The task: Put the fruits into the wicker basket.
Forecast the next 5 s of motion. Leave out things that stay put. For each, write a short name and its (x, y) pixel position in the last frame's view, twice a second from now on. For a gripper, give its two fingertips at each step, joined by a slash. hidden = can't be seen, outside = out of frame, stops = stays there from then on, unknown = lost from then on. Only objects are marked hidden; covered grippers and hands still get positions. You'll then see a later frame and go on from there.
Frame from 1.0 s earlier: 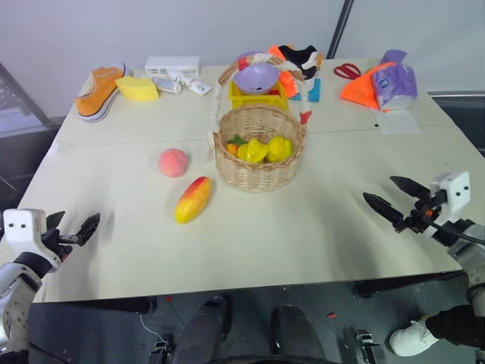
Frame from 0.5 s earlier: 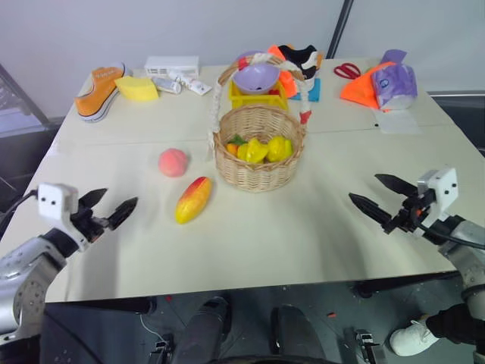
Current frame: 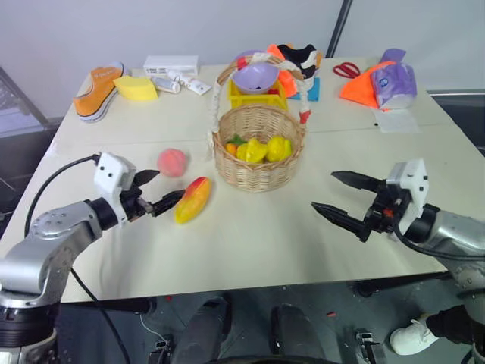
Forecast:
pink peach: (173, 162) (173, 162) (174, 161) (183, 149) (252, 143) (266, 145) (279, 143) (284, 143) (279, 143) (276, 144) (276, 140)
yellow-red mango: (193, 199) (193, 199) (193, 199) (193, 199) (193, 199) (189, 200) (193, 191) (199, 151) (252, 129) (236, 133) (238, 126)
left gripper: (160, 171)/(186, 190) (158, 157)/(179, 155) (166, 155)/(183, 162) (174, 137)/(192, 153) (244, 132)/(263, 151) (196, 138)/(217, 164) (188, 178)/(206, 199) (193, 142)/(211, 159) (246, 116)/(269, 132) (204, 131)/(225, 153) (213, 142)/(235, 166)
right gripper: (330, 173)/(311, 202) (284, 171)/(269, 212) (281, 175)/(266, 218) (283, 171)/(268, 213) (286, 154)/(267, 192) (292, 153)/(269, 187) (285, 155)/(264, 190) (286, 155)/(264, 190) (293, 152)/(270, 185) (327, 108)/(295, 124) (313, 107)/(300, 111)

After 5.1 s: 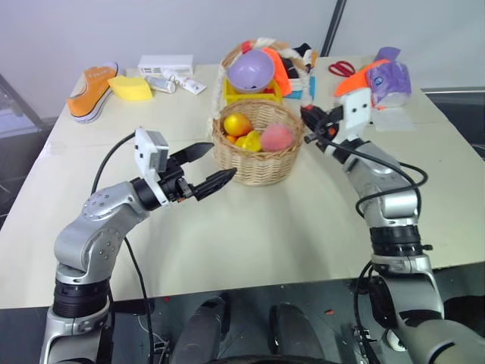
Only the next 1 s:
pink peach: (277, 139) (351, 141) (412, 149)
yellow-red mango: (238, 125) (317, 121) (387, 123)
wicker fruit basket: (258, 131) (334, 130) (399, 136)
right gripper: (310, 106)/(301, 108) (393, 113)/(380, 111) (479, 123)/(436, 134)

